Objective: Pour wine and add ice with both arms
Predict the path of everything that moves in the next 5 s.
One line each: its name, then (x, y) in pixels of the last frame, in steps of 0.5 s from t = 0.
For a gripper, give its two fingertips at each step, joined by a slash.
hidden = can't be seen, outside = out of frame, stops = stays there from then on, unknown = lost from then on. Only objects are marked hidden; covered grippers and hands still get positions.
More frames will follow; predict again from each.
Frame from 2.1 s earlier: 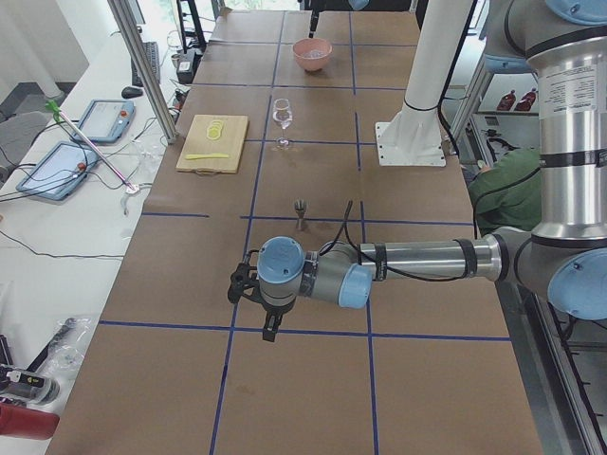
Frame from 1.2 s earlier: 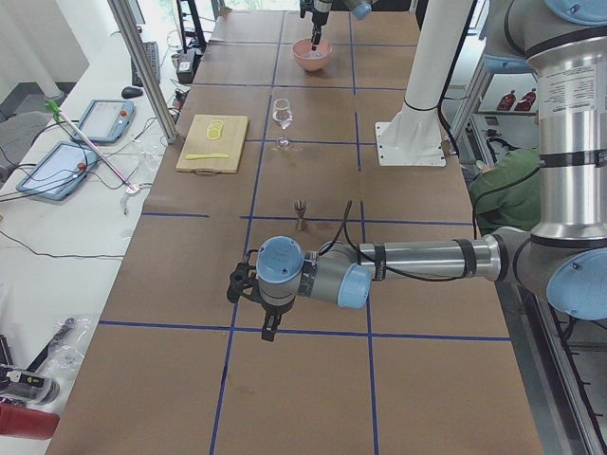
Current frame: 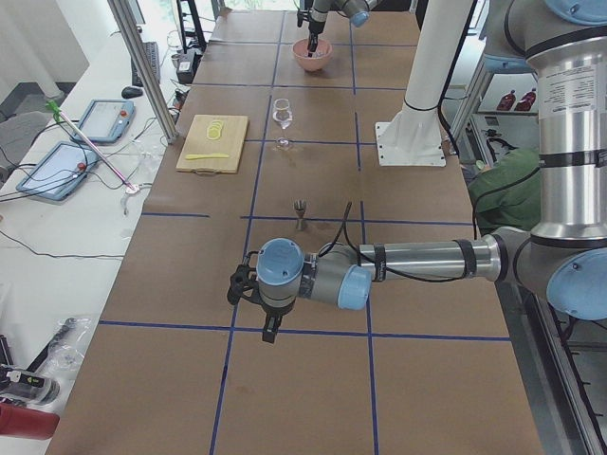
clear ice cube: (312, 54) (312, 54) (312, 54) (312, 53) (311, 52) (301, 44) (290, 37) (283, 57) (276, 81) (273, 96) (275, 99)
robot's right gripper: (309, 59)/(308, 52) (310, 57)/(310, 51) (311, 57)/(311, 52) (311, 58)/(311, 53) (311, 55)/(310, 52) (305, 41)/(304, 39) (289, 38)/(289, 36) (284, 51)/(285, 49) (277, 83)/(278, 80) (270, 101)/(271, 99) (273, 102)/(275, 99)

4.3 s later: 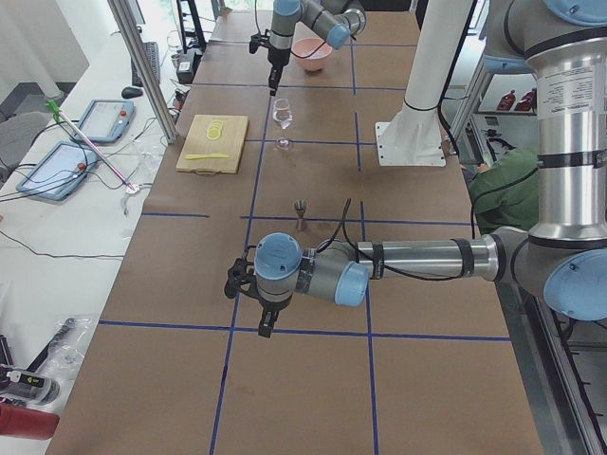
clear ice cube: (272, 95) (274, 98) (277, 100) (279, 103) (281, 113) (283, 119) stops
robot's right gripper: (271, 97)/(272, 94) (271, 102)/(273, 99) (276, 103)/(277, 100) (277, 105)/(279, 99) (276, 105)/(281, 92) (271, 82)/(274, 70) (270, 51)/(270, 39) (280, 36)/(278, 24) (296, 24)/(294, 12) (313, 17)/(312, 7) (323, 14)/(322, 5)

